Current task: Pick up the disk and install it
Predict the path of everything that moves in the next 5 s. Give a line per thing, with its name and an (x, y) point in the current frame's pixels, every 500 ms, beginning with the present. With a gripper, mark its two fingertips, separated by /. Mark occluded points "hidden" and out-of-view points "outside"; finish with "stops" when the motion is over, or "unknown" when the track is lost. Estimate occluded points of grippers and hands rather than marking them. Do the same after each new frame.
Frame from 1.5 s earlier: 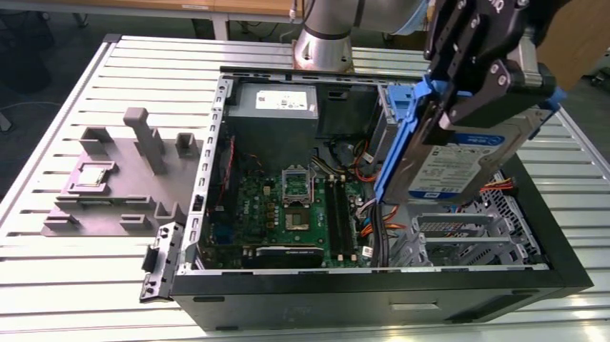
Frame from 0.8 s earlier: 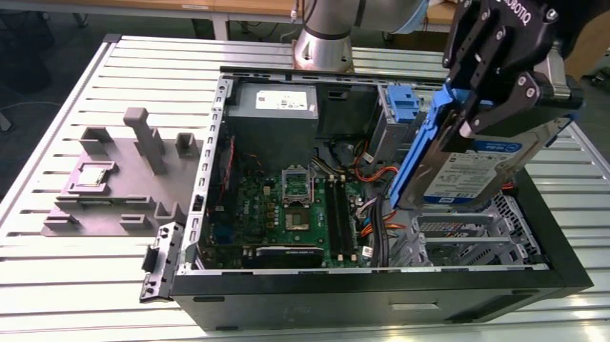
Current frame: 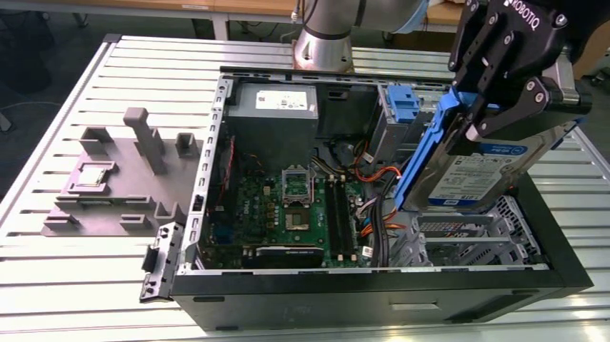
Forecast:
hard disk in blue caddy: (481, 155) (484, 155) (487, 156) (489, 157) (493, 160) (498, 164) (502, 168) (506, 171) (510, 174) (508, 178) (506, 181)
gripper: (447, 126)/(455, 148) (447, 126)/(456, 148) (447, 126)/(456, 148) (455, 127)/(464, 149) (461, 130)/(470, 152) (464, 134)/(474, 156) (467, 138)/(477, 160) (472, 140)/(482, 162) (478, 143)/(489, 165) (480, 149)/(491, 172) (478, 155)/(488, 178)

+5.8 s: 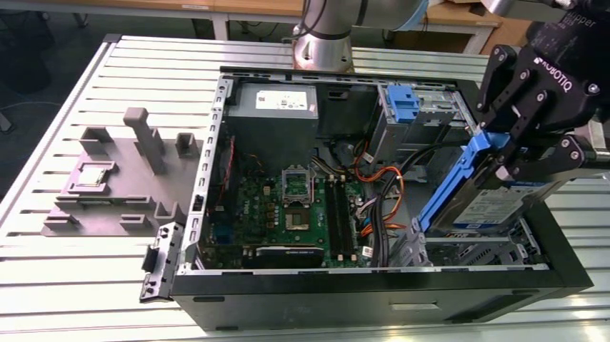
hard disk in blue caddy: (503, 187) (502, 189) (501, 190) (500, 191) (498, 193) (496, 196) (490, 201) (486, 205) (482, 208) (480, 211) (477, 213)
gripper: (474, 160)/(484, 182) (473, 161)/(483, 183) (473, 161)/(482, 184) (471, 163)/(481, 186) (469, 166)/(479, 188) (467, 169)/(477, 191) (463, 175)/(473, 197) (462, 178)/(471, 200) (460, 181)/(469, 203) (458, 184)/(467, 206) (456, 188)/(464, 210)

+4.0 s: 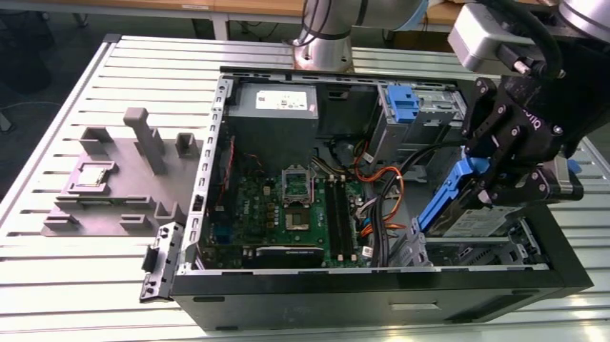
hard disk in blue caddy: (482, 208) (480, 211) (477, 213) (474, 216) (471, 219) (468, 222) (465, 225) (463, 228) (460, 230) (460, 230) (452, 239)
gripper: (460, 181)/(469, 203) (458, 184)/(467, 206) (456, 188)/(464, 210) (453, 192)/(461, 214) (450, 196)/(458, 217) (448, 199)/(455, 220) (445, 203)/(452, 224) (443, 206)/(450, 227) stops

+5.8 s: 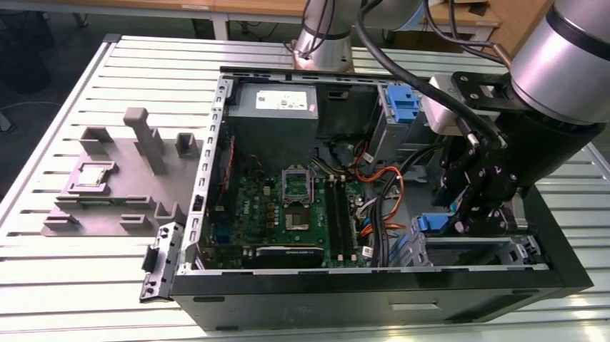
gripper: (441, 204)/(450, 231) (442, 210)/(447, 226) (445, 217)/(445, 218) (444, 218)/(444, 218) (443, 219)/(443, 219) (443, 219)/(444, 219) (447, 219)/(447, 219) (449, 218)/(449, 219) (453, 214)/(453, 214) (457, 214)/(457, 214) (465, 213)/(465, 214)

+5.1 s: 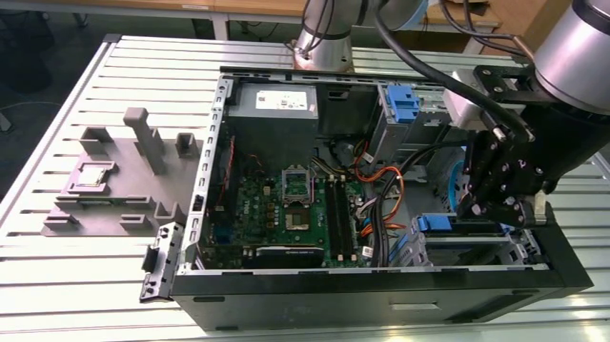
gripper: (466, 213)/(466, 213) (472, 208)/(472, 208) (475, 206)/(475, 206) (476, 206)/(476, 206) (483, 205)/(483, 205) (489, 203)/(489, 203) (496, 200)/(496, 200) (500, 197)/(500, 197) (504, 194)/(504, 194) stops

